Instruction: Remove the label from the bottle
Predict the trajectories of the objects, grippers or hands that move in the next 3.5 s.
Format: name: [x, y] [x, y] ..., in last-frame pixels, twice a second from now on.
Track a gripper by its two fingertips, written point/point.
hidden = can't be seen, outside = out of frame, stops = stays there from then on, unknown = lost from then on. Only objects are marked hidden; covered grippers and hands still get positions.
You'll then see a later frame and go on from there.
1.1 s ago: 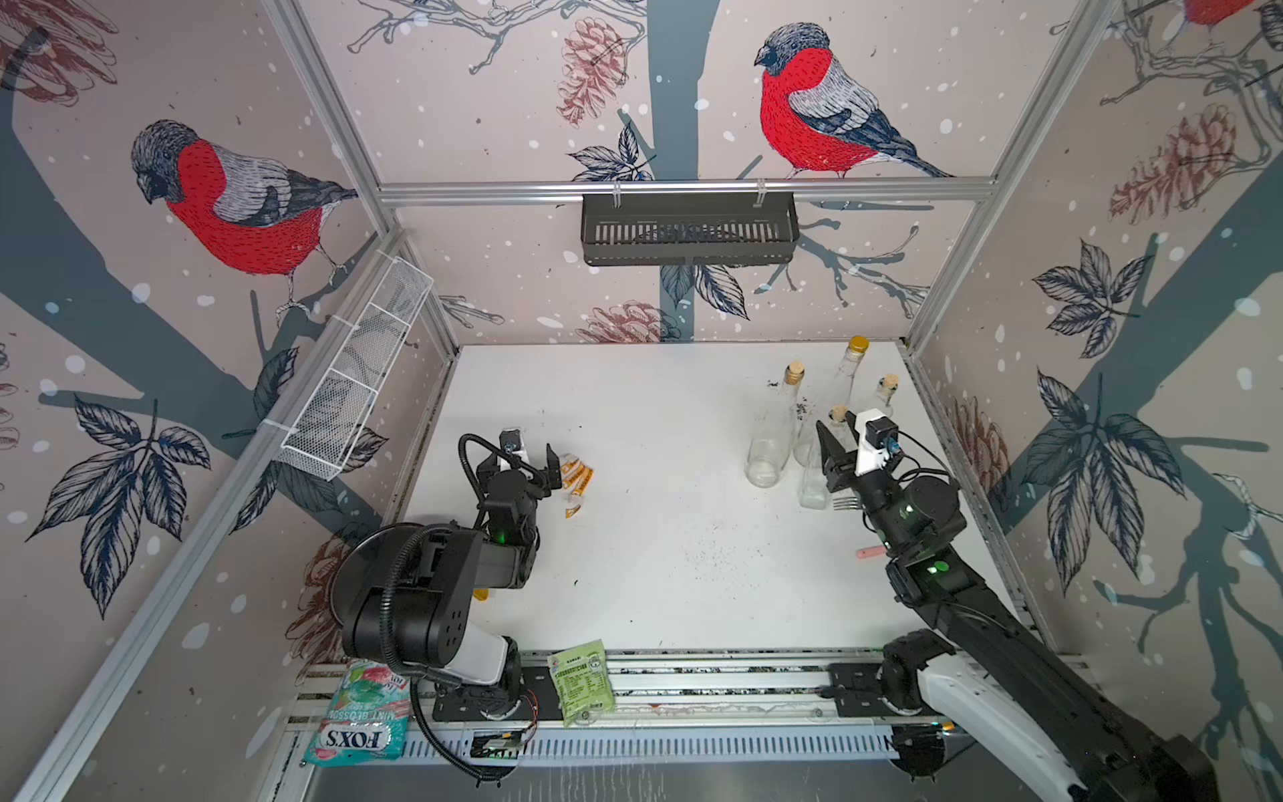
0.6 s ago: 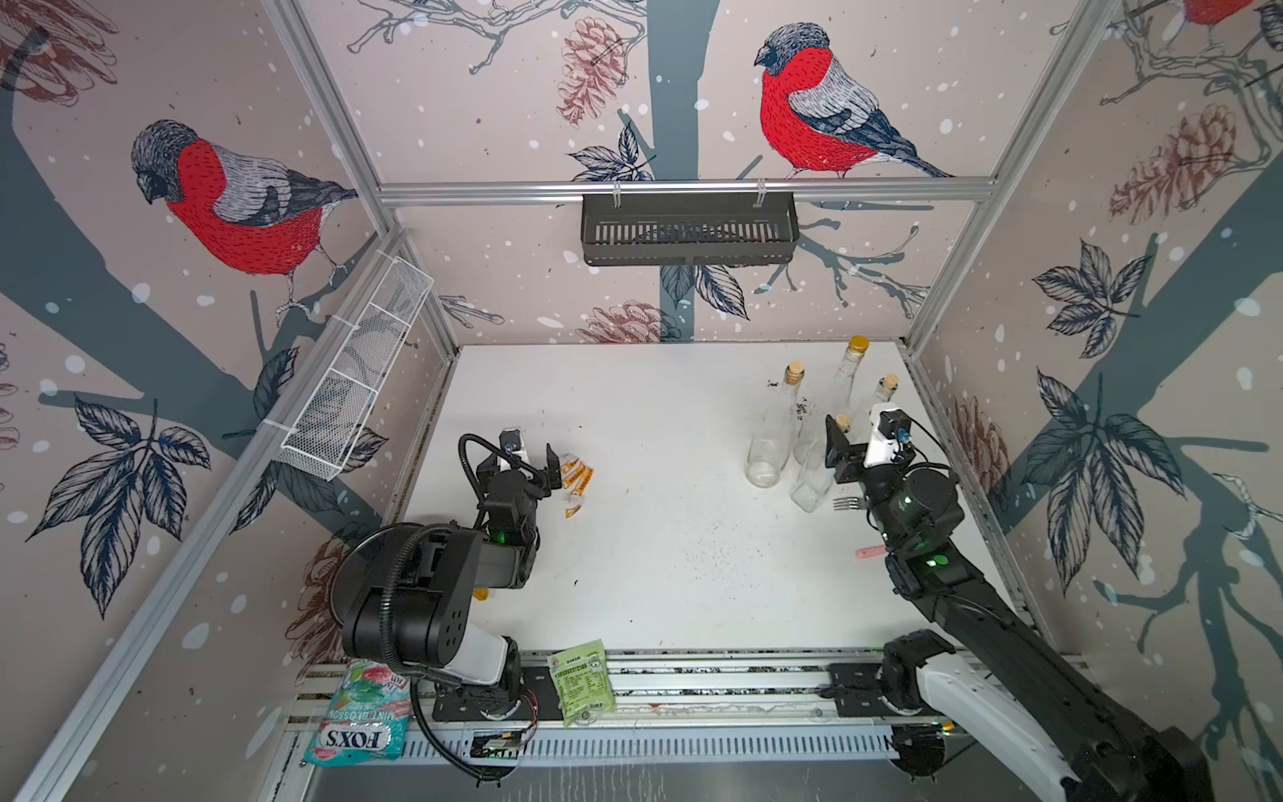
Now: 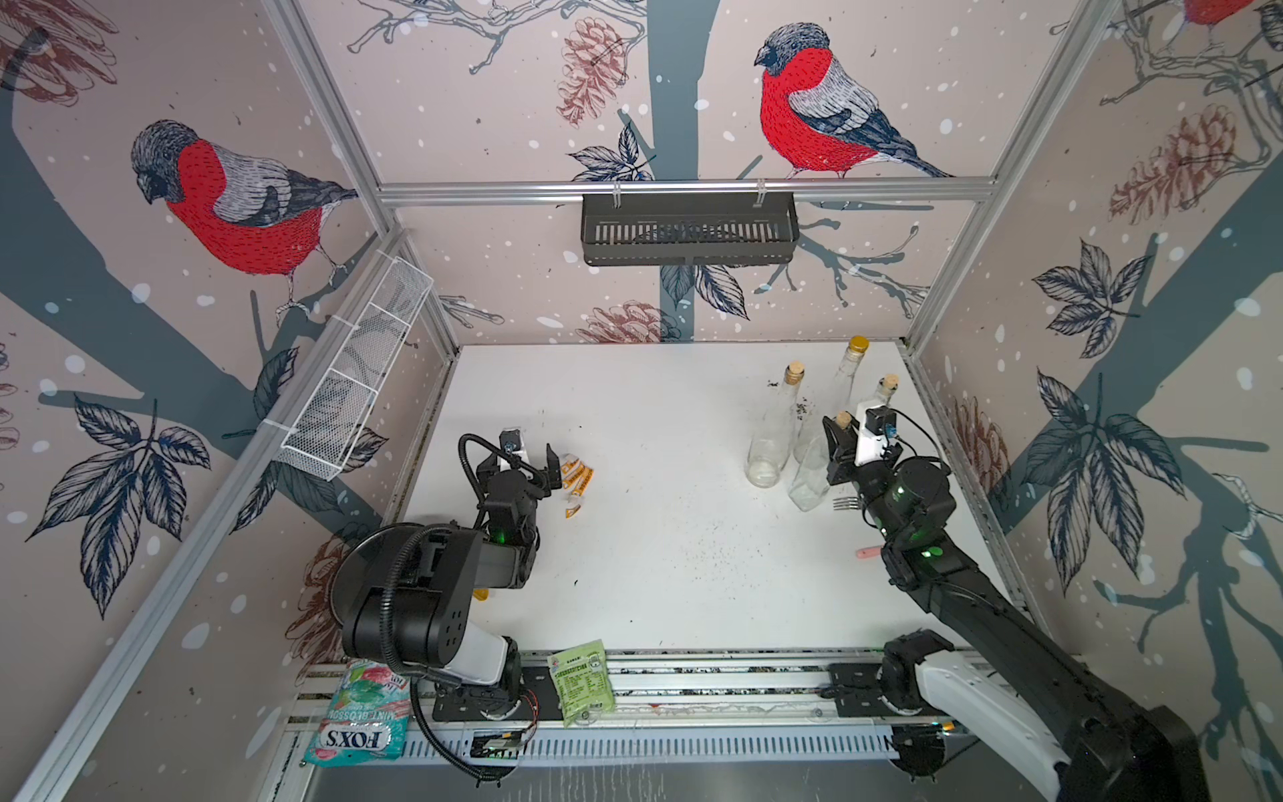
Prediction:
small corked glass bottle: [818, 467] [777, 468] [727, 452] stops
robot's right gripper: [826, 419]/[839, 416] [770, 431]/[783, 421] [712, 411]/[723, 401] [711, 400]/[732, 384] [729, 413]/[776, 377] [822, 460]/[878, 452] [835, 467]/[890, 467] [841, 444]/[895, 447]

